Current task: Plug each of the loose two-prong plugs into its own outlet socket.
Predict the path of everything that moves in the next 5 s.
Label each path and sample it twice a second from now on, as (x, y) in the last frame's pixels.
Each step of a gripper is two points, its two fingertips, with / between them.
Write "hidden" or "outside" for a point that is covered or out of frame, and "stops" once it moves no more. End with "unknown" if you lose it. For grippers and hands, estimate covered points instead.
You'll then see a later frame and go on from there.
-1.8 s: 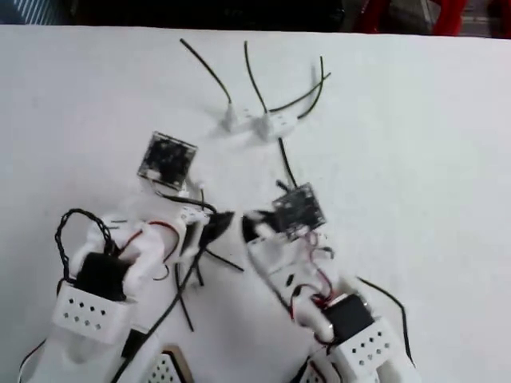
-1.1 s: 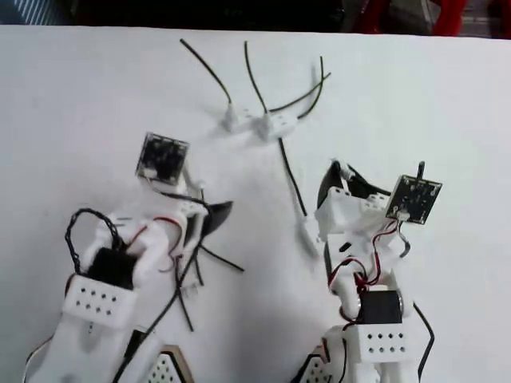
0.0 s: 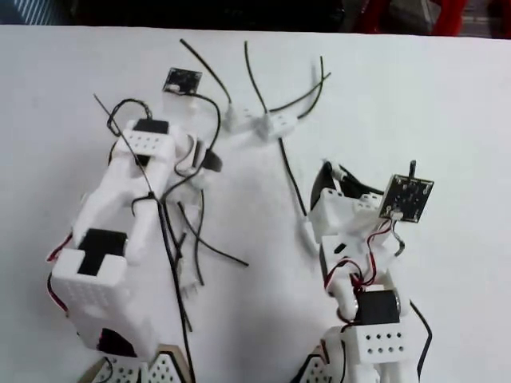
white outlet socket with black cord: hidden hidden hidden hidden (239, 259) (238, 262) (249, 274) stops
white two-prong plug with black cord: (336, 173) (336, 173) (336, 173) (353, 172) (357, 172) (357, 172) (357, 172) (353, 172) (292, 202) hidden hidden
left gripper: (181, 166)/(220, 168) (184, 175)/(207, 182) (192, 183)/(212, 194) (220, 237)/(236, 255) (226, 242)/(251, 267) (217, 224)/(246, 249) (224, 247)/(247, 275) (205, 227)/(235, 253) (151, 219)/(192, 233) (111, 246)/(149, 251) (112, 250)/(149, 255)
right gripper: (327, 161)/(339, 165) (327, 161)/(339, 165) (327, 161)/(339, 165) (345, 160)/(357, 165) (348, 160)/(360, 165) (348, 160)/(360, 165) (348, 160)/(360, 165) (344, 161)/(357, 165) (277, 206)/(290, 202) (258, 244)/(269, 237) (252, 250)/(263, 243)

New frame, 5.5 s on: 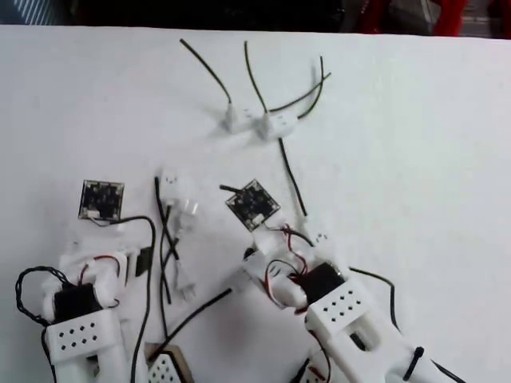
white outlet socket with black cord: (250, 275) (252, 280) (252, 280) (252, 280) (252, 280) hidden (229, 225) stops
white two-prong plug with black cord: hidden hidden (296, 212) (338, 192) (355, 186) (360, 185) (360, 185) (351, 185) (308, 181) (255, 196) hidden
left gripper: (113, 255)/(149, 259) (113, 255)/(149, 259) (144, 244)/(185, 257) (209, 269)/(235, 300) (236, 271)/(257, 307) (241, 249)/(260, 277) (227, 214)/(246, 235) (206, 160)/(224, 171) (188, 136)/(199, 140) (135, 143)/(144, 145) (123, 145)/(131, 146)
right gripper: (247, 255)/(258, 248) (250, 255)/(261, 248) (278, 217)/(292, 214) (328, 184)/(342, 186) (346, 177)/(359, 181) (351, 176)/(364, 180) (351, 176)/(364, 180) (341, 176)/(355, 180) (298, 175)/(312, 174) (244, 193)/(256, 188) (239, 198)/(251, 192)

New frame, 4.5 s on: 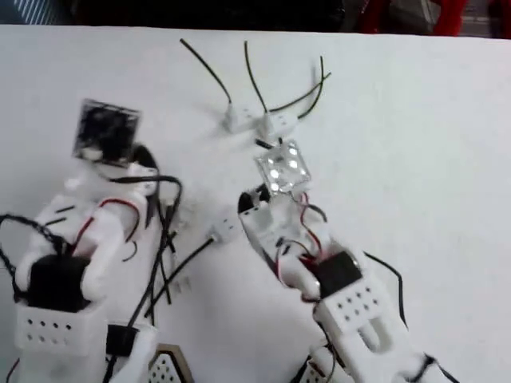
white outlet socket with black cord: (231, 224) (231, 224) (231, 224) (231, 224) (231, 225) (231, 226) (237, 222) (263, 195) (289, 168) (305, 154) (306, 156)
left gripper: (135, 143)/(144, 145) (123, 145)/(131, 146) (110, 147)/(118, 147) (101, 148)/(108, 148) stops
right gripper: (244, 193)/(256, 188) (239, 198)/(251, 192) (234, 202)/(245, 196) (230, 207)/(242, 200) (232, 213)/(243, 205) (232, 218)/(243, 210) (238, 215)/(249, 208) (267, 188)/(279, 185) (295, 162)/(309, 162) (309, 166)/(326, 167) (309, 201)/(326, 200)

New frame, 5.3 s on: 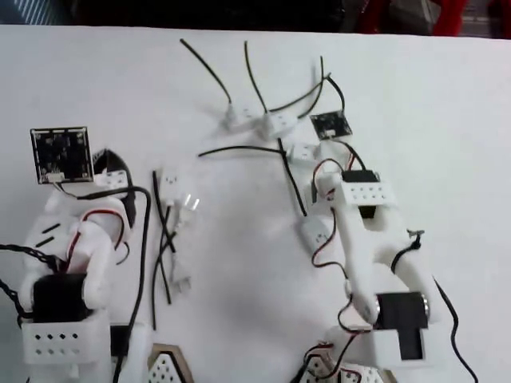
white outlet socket with black cord: (317, 237) (294, 254) (270, 271) (261, 278) stops
white two-prong plug with black cord: (186, 214) (186, 214) (186, 214) hidden hidden (188, 215) (204, 216) (215, 216) (215, 216) (215, 218) (216, 220)
left gripper: (102, 150)/(109, 149) (123, 152)/(130, 151) (145, 153)/(151, 152) (137, 159)/(143, 158) (111, 168)/(117, 168) (113, 171)/(119, 170) stops
right gripper: (314, 207)/(329, 207) (303, 208)/(320, 206) (293, 208)/(312, 204) (250, 214)/(268, 206) (184, 223)/(202, 210) (178, 220)/(194, 210) (198, 214)/(212, 206) (209, 214)/(221, 203) (208, 221)/(218, 205) (208, 223)/(218, 207) (208, 225)/(218, 210)

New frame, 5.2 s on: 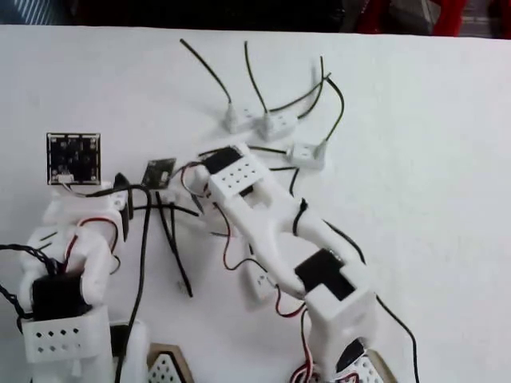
white two-prong plug with black cord: (216, 221) (214, 223) (212, 235) (219, 234) (262, 217) (318, 224) (316, 237) (313, 236) (314, 236) (315, 236) (312, 226)
white outlet socket with black cord: (167, 183) (167, 183) (167, 183) (171, 180) (189, 168) (202, 163) stops
right gripper: (208, 226)/(218, 211) (207, 230)/(218, 216) (204, 243)/(215, 228) (213, 241)/(223, 227) (257, 222)/(269, 210) (312, 226)/(325, 216) (311, 234)/(326, 224) (305, 245)/(320, 232) (307, 242)/(321, 232) (309, 239)/(322, 231) (305, 231)/(319, 221)

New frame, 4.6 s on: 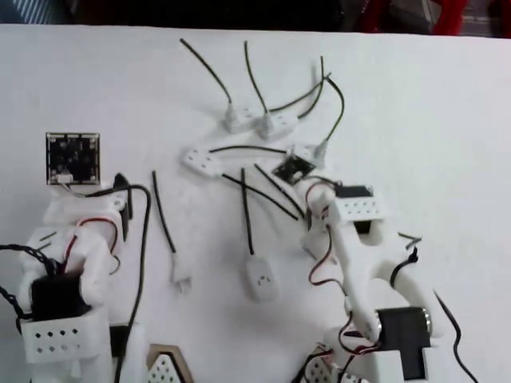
white two-prong plug with black cord: (315, 235) (311, 223) (320, 244) (323, 248) (320, 240) (326, 246) (329, 251) (329, 257) (343, 230) (343, 202) (379, 194)
left gripper: (116, 174)/(121, 173) (116, 174)/(121, 173) (116, 174)/(121, 173) (116, 174)/(121, 173) (116, 174)/(121, 173) (116, 175)/(122, 174) (117, 176)/(122, 175) (117, 176)/(122, 175) (137, 177)/(143, 176) (180, 200)/(201, 209) (226, 232)/(249, 245)
right gripper: (309, 239)/(323, 230) (303, 229)/(318, 219) (314, 244)/(327, 236) (316, 248)/(330, 240) (313, 244)/(326, 236) (319, 249)/(333, 241) (322, 255)/(335, 247) (323, 259)/(336, 252) (336, 234)/(350, 226) (335, 201)/(350, 203) (373, 190)/(386, 198)

